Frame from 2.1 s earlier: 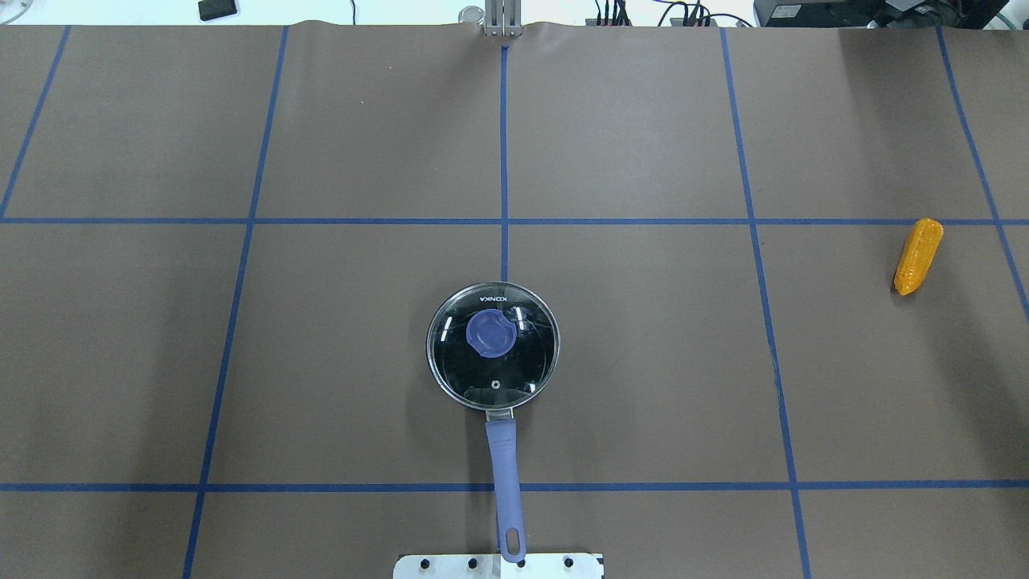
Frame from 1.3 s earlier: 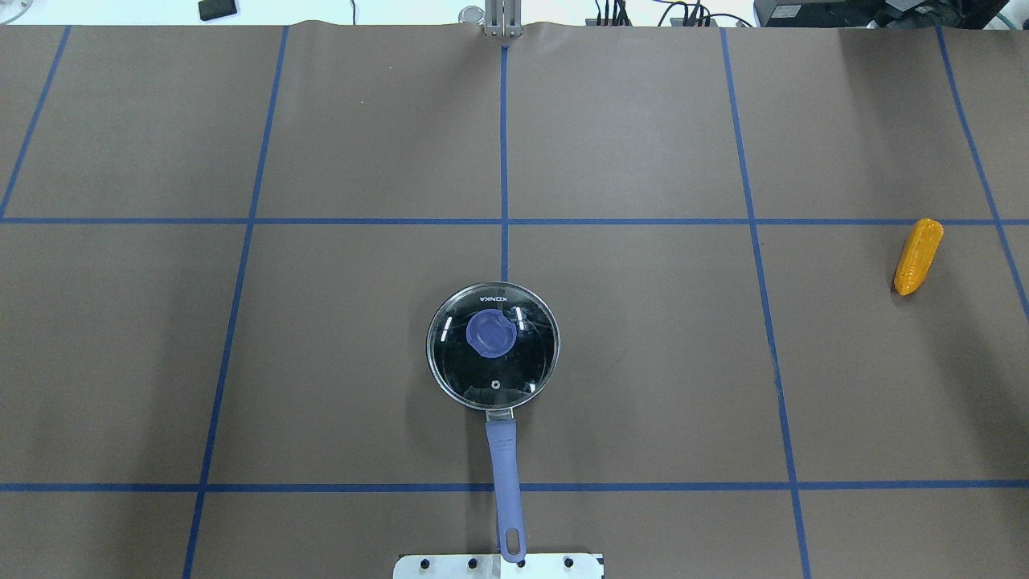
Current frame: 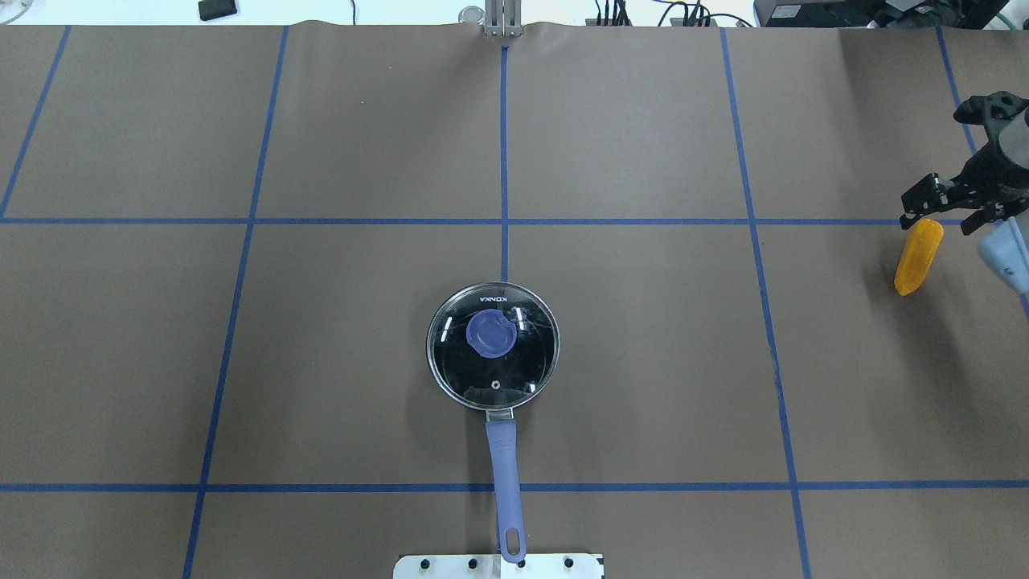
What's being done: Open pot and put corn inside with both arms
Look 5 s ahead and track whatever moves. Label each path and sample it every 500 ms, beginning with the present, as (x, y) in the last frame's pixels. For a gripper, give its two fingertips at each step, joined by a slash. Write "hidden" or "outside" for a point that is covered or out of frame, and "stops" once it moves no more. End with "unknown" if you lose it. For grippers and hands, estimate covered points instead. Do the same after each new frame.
yellow corn cob: (918, 257) (918, 257) (918, 257) (926, 262) (924, 258) (904, 230) (887, 193) (874, 169) (869, 162) stops
robot's left gripper: outside outside outside outside outside/(7, 164) (42, 172)/(100, 165) (192, 205)/(261, 191) (320, 279)/(397, 267) (402, 322)/(475, 315) (444, 330)/(514, 324) (457, 330)/(525, 326)
robot's right gripper: (903, 227)/(960, 231) (898, 235)/(955, 239) (903, 242)/(959, 246) (910, 247)/(949, 249) (906, 241)/(933, 243) (883, 207)/(907, 209) (869, 172)/(894, 175) (854, 147)/(880, 151) stops

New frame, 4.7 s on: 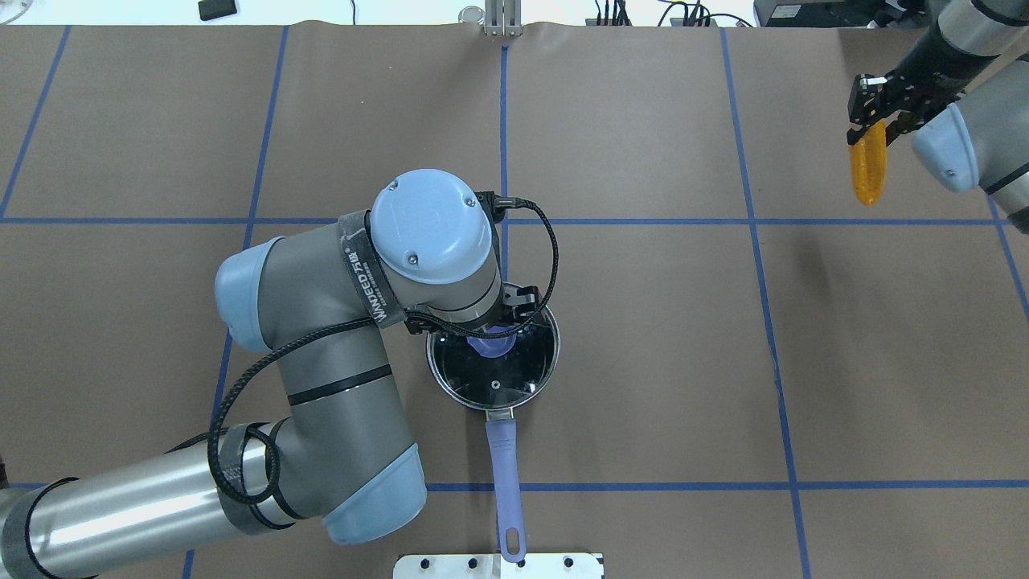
yellow corn cob: (868, 161) (868, 161) (865, 157) (859, 151) (811, 146) (725, 161) (626, 208) (550, 268) (510, 326) (498, 350) (481, 351)
glass lid with blue knob: (494, 346) (494, 346) (492, 344) (490, 341) (431, 327) (325, 305) (203, 289) (121, 282) (96, 283) (92, 287) (96, 298)
robot's left gripper: (451, 330)/(520, 325) (459, 331)/(527, 326) (466, 333)/(519, 330) (469, 332)/(516, 329) (423, 315)/(473, 315) (305, 284)/(352, 292) (171, 271)/(213, 285) (92, 261)/(131, 277) (74, 266)/(112, 281) (72, 268)/(109, 283) (76, 278)/(111, 292)
robot's right gripper: (850, 142)/(876, 146) (850, 142)/(876, 145) (849, 141)/(876, 145) (847, 138)/(873, 142) (802, 119)/(828, 126) (713, 141)/(739, 149) (610, 181)/(636, 190) (536, 245)/(563, 254) (501, 297)/(528, 305) (489, 325)/(521, 332) (488, 270)/(555, 287)

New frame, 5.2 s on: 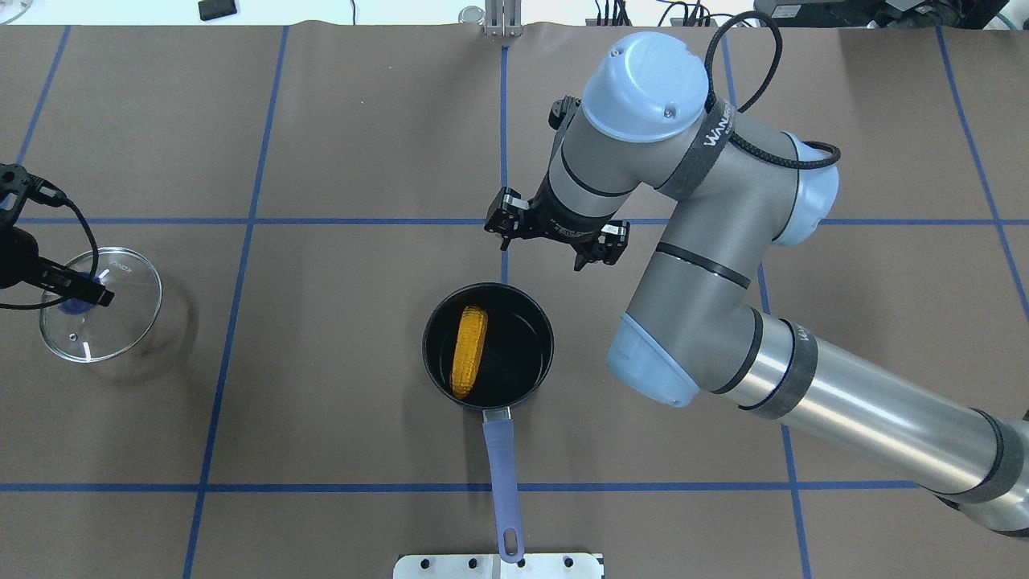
robot's left gripper: (81, 287)/(114, 301) (78, 294)/(111, 307) (77, 296)/(110, 310) (77, 295)/(112, 309) (69, 285)/(117, 303) (8, 244)/(53, 260) outside outside outside outside outside
robot's right gripper: (506, 247)/(573, 265) (519, 224)/(586, 243) (520, 220)/(588, 240) (520, 217)/(588, 237) (544, 194)/(611, 214) (665, 149)/(730, 163) (774, 144)/(837, 150) (852, 160)/(913, 160) (983, 165)/outside outside outside

